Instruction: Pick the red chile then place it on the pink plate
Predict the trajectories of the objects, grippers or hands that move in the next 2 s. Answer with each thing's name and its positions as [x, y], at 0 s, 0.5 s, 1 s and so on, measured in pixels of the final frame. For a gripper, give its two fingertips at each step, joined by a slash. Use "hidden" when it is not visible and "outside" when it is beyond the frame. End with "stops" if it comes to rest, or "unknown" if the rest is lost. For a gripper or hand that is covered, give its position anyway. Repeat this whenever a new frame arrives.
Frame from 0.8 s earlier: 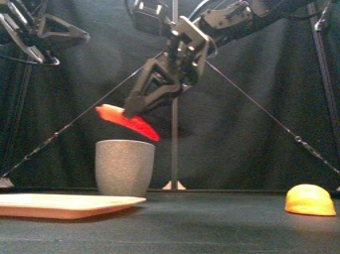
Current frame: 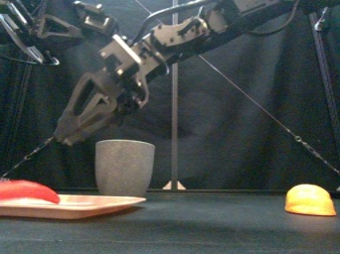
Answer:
left gripper: [88, 36]/[87, 40] [87, 39]/[86, 43] [87, 40]/[85, 45] [86, 41]/[84, 46] [86, 42]/[84, 47]
right gripper: [55, 136]/[66, 144] [156, 47]/[157, 58] [249, 20]/[243, 32] [284, 16]/[275, 29] [280, 22]/[272, 33]

